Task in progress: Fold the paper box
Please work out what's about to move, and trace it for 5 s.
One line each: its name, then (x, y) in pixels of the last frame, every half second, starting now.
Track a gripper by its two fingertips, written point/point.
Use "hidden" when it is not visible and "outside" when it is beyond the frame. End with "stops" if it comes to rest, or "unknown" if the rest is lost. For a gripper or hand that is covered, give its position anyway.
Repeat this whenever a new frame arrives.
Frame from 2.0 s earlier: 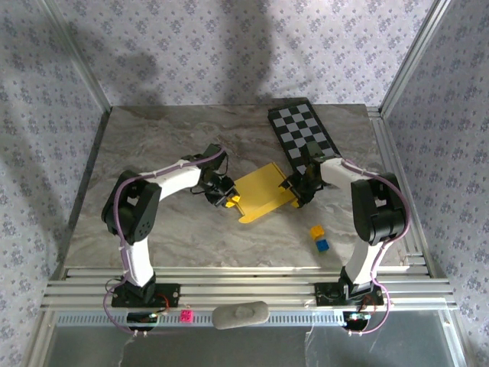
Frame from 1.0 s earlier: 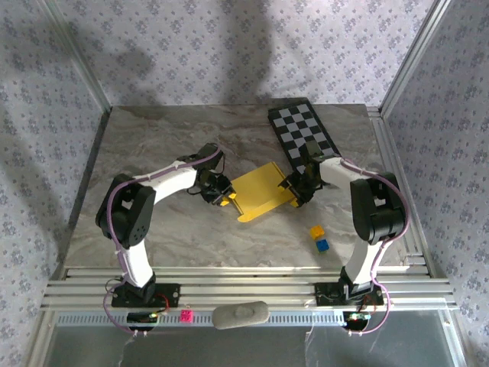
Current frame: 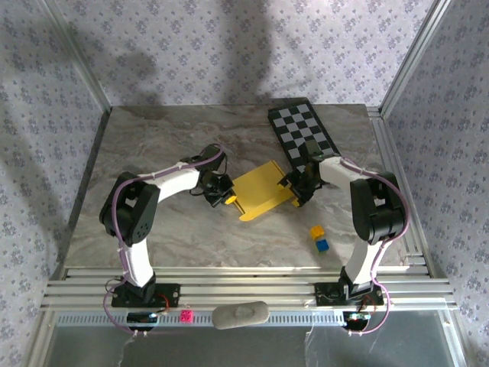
yellow paper box: (262, 190) (255, 175) (250, 171) (246, 183) (246, 186) (246, 186) (247, 185) (247, 185) (252, 185) (253, 189) (251, 190)
robot's left gripper: (233, 200)/(233, 200) (227, 190)/(227, 190) (221, 185)/(221, 185) (217, 201)/(217, 201) (217, 202)/(217, 202) (217, 202)/(217, 202) (215, 201)/(217, 198) (203, 191)/(209, 182) (239, 154)/(251, 160) (245, 176)/(253, 191) (241, 181)/(247, 194)
robot's right gripper: (281, 190)/(291, 201) (270, 161)/(285, 179) (277, 127)/(288, 148) (288, 137)/(298, 158) (266, 152)/(276, 174) (260, 159)/(267, 174) (262, 164)/(266, 173) (269, 169)/(272, 176) (274, 171)/(277, 179) (275, 180)/(278, 187) (273, 182)/(275, 189)

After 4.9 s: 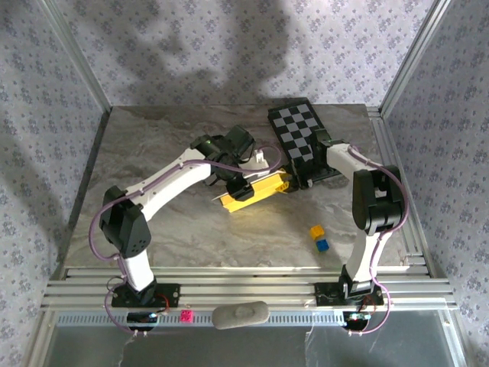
yellow paper box: (251, 190) (250, 190) (250, 190) (250, 191) (247, 196) (240, 204) (236, 203) (235, 201) stops
robot's left gripper: (242, 180)/(248, 195) (244, 187)/(245, 190) (244, 188)/(244, 189) (245, 190)/(245, 191) (244, 193)/(244, 193) (235, 203)/(236, 203) (234, 196)/(234, 196) (232, 192)/(232, 193) (230, 187)/(230, 187) stops
robot's right gripper: (274, 181)/(276, 189) (272, 181)/(274, 189) (271, 181)/(273, 188) (270, 178)/(275, 196) (286, 154)/(295, 177) (284, 158)/(298, 165) (271, 180)/(283, 177) (257, 173)/(265, 169) (262, 177)/(266, 174) (262, 169)/(268, 165) (260, 175)/(266, 171)

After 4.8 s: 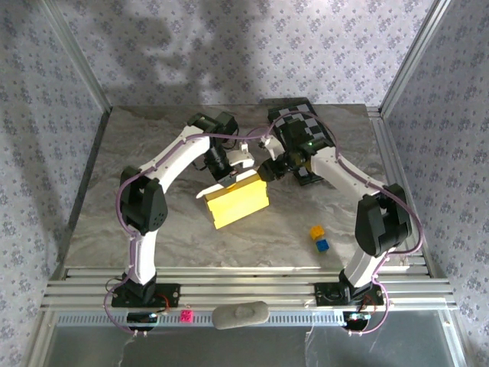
yellow paper box: (235, 199) (236, 198) (237, 197) (237, 194) (234, 189) (230, 186) (229, 187) (228, 184) (227, 180) (226, 175) (223, 173)
robot's left gripper: (231, 186)/(231, 186) (231, 186)/(231, 186) (232, 186)/(232, 186) (231, 176)/(234, 180) (224, 163)/(233, 170) (211, 164)/(221, 168) (226, 219)/(234, 223) (230, 200)/(238, 201) (233, 184)/(242, 184) (237, 174)/(246, 173) (230, 166)/(240, 164)
robot's right gripper: (260, 175)/(267, 170) (259, 172)/(263, 169) (264, 170)/(264, 170) (266, 171)/(266, 171) (265, 168)/(265, 168) (263, 169)/(263, 169) (263, 170)/(263, 170) (261, 171)/(261, 171) (257, 169)/(257, 169) stops

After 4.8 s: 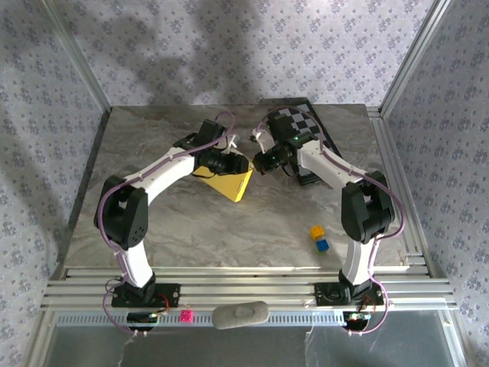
yellow paper box: (224, 173) (222, 172) (220, 172) (219, 171) (215, 172) (213, 166) (218, 171) (222, 177) (223, 186) stops
robot's left gripper: (237, 171)/(247, 169) (211, 143)/(222, 140) (191, 147)/(203, 143) (184, 180)/(196, 167) (194, 156)/(203, 141) (201, 151)/(209, 136) (216, 155)/(223, 144) (224, 166)/(231, 155) (234, 178)/(241, 167) (230, 189)/(239, 178) (221, 190)/(232, 184)
robot's right gripper: (255, 166)/(255, 166) (256, 166)/(256, 166) (256, 167)/(256, 167) (255, 168)/(255, 168) (248, 169)/(249, 169) (242, 164)/(242, 164) (244, 165)/(244, 165) (249, 169)/(250, 169) (256, 173)/(257, 173) stops

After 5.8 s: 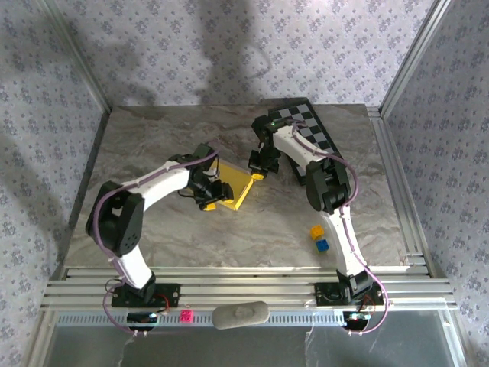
robot's left gripper: (216, 207)/(230, 201) (211, 206)/(220, 195) stops
robot's right gripper: (256, 178)/(256, 178) (257, 183)/(257, 184) (258, 188)/(258, 188) (258, 187)/(258, 187) (257, 188)/(257, 188) (257, 187)/(257, 188) (256, 187)/(257, 188) (256, 189)/(256, 189) (257, 191)/(258, 192) (254, 185)/(261, 191) (261, 173)/(268, 179)

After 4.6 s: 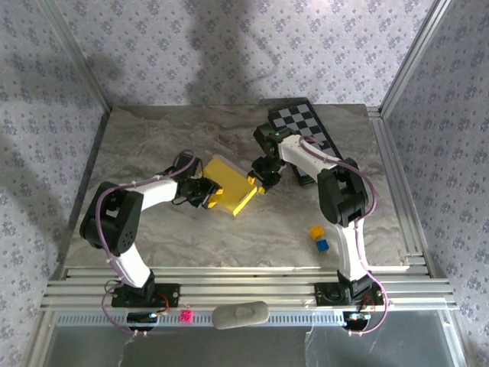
yellow paper box: (228, 185) (224, 187) (217, 193) (210, 199) (204, 203) (204, 203) (204, 202) (202, 202) (204, 205) (207, 212) (206, 212)
robot's left gripper: (215, 202)/(220, 194) (210, 202)/(214, 197) (193, 207)/(198, 206) (185, 204)/(190, 205) (180, 197)/(191, 199) (179, 200)/(191, 198) (181, 202)/(193, 199) (181, 200)/(192, 196) (182, 198)/(193, 195) (188, 190)/(201, 189) (201, 204)/(213, 202)
robot's right gripper: (253, 184)/(260, 191) (259, 170)/(266, 176) (246, 180)/(254, 182) (242, 178)/(248, 180) (236, 180)/(240, 182) (233, 180)/(237, 181) (232, 182)/(232, 182) (234, 181)/(234, 181) (236, 187)/(236, 187) (239, 193)/(239, 193) (239, 193)/(239, 193)

